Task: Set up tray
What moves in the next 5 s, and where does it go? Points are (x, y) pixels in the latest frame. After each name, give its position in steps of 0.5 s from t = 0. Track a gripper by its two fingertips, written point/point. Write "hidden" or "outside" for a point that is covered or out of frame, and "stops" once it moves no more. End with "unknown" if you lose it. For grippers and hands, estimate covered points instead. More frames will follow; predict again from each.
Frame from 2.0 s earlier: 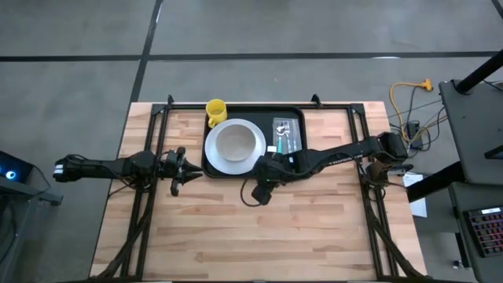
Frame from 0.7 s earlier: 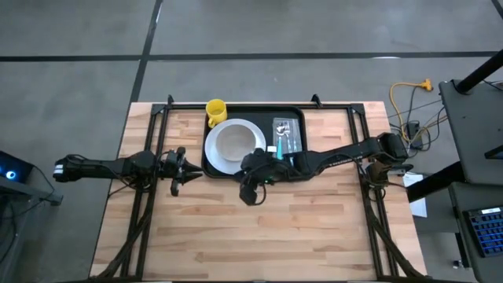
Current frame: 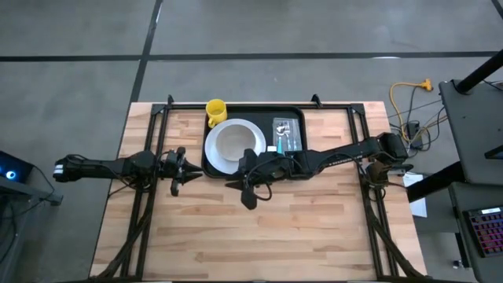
robot's right gripper: (226, 184)/(226, 180) (226, 183)/(226, 180) (229, 158)/(229, 154) (244, 143)/(244, 140) (265, 139)/(265, 136) (266, 139)/(267, 137) (266, 140)/(267, 137) (273, 138)/(273, 135) (281, 143)/(281, 140) (291, 143)/(291, 141) (305, 143)/(304, 140)

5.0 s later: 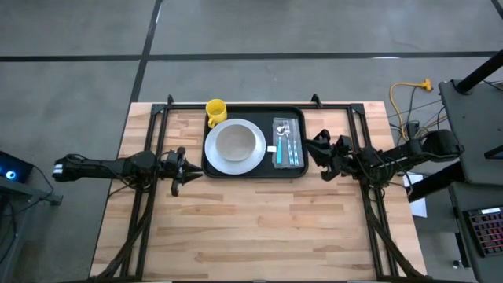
robot's right gripper: (305, 143)/(304, 140) (306, 148)/(305, 145) (305, 154)/(305, 151) (300, 158)/(301, 156) (299, 160)/(299, 157) (299, 160)/(299, 157) (299, 160)/(299, 157) (299, 160)/(299, 157) (308, 155)/(308, 152) (309, 162)/(309, 160) (318, 157)/(318, 154)

